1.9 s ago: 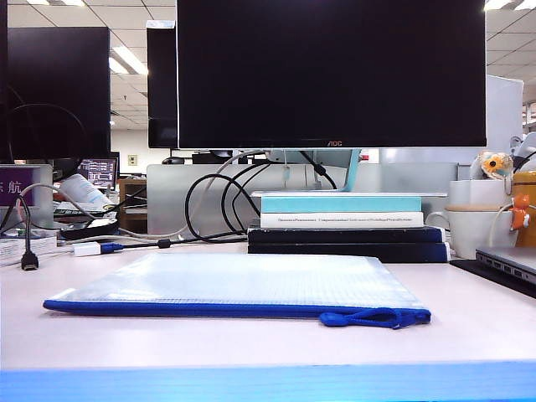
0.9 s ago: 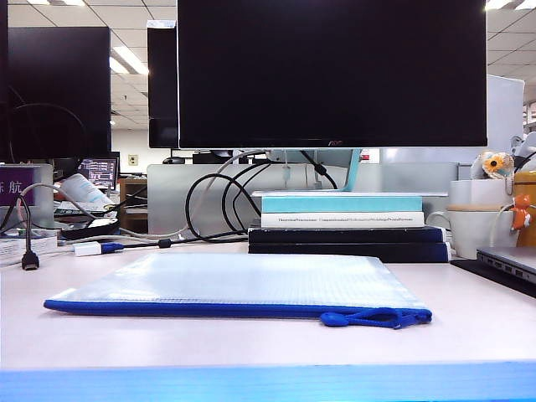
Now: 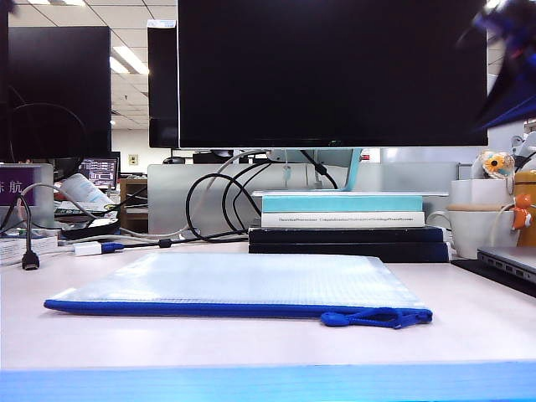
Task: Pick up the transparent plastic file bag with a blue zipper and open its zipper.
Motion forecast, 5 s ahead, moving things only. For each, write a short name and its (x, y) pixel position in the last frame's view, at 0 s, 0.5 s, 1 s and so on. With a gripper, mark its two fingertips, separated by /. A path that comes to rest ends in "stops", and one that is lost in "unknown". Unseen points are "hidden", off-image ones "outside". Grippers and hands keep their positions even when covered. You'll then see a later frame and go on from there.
transparent file bag with blue zipper: (247, 285) (247, 285) (247, 285) (247, 285) (224, 272) (195, 232) (164, 181) (171, 161) (173, 156) (180, 147) (190, 135)
robot's left gripper: outside/(20, 22) (61, 106)/(117, 94) (83, 122)/(139, 111) (84, 118)/(140, 107) (85, 119)/(141, 107) (149, 78)/(199, 33) (209, 54)/(319, 21) (199, 71)/(309, 43) (257, 39)/(264, 38) (201, 15)/(207, 15) outside
robot's right gripper: (464, 122)/(469, 125) (406, 192)/(426, 215) (386, 230)/(408, 254) (379, 259)/(405, 279) (357, 281)/(359, 283) (323, 153)/(325, 156) (266, 49)/(266, 52) outside outside outside outside

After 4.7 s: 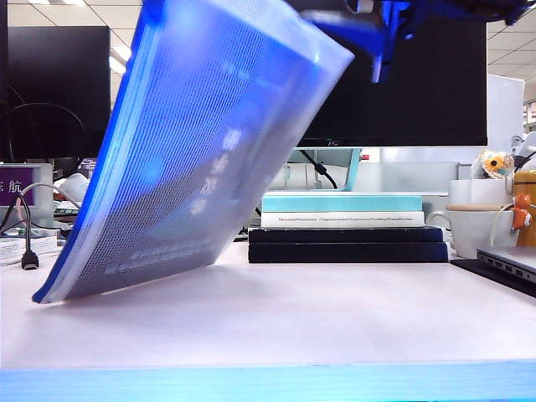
transparent file bag with blue zipper: (189, 141) (191, 136) (192, 136) (200, 133) (208, 130) (224, 126) (233, 122) (263, 120) (262, 118) (268, 160) (305, 200)
robot's left gripper: outside outside outside outside outside outside outside outside (67, 71)/(70, 71) (50, 77)/(99, 54) (56, 76)/(102, 48)
robot's right gripper: outside/(297, 7) outside outside outside outside outside outside outside outside (280, 0)/(281, 3) (330, 127)/(331, 127)

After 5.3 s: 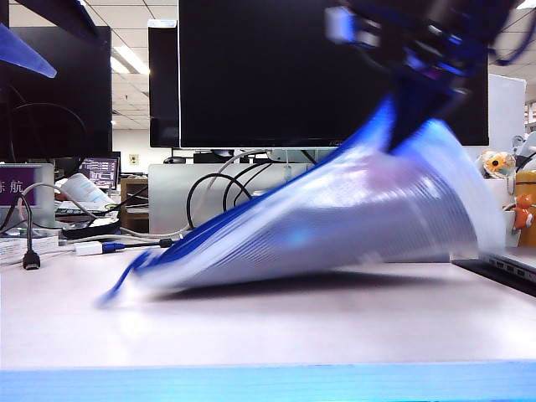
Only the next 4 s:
transparent file bag with blue zipper: (335, 216) (348, 248) (348, 276) (348, 286) stops
robot's left gripper: (56, 76)/(102, 48) (58, 72)/(105, 40) outside outside outside outside outside outside outside
robot's right gripper: (382, 146)/(386, 145) (432, 117)/(450, 113) outside outside outside outside outside outside outside

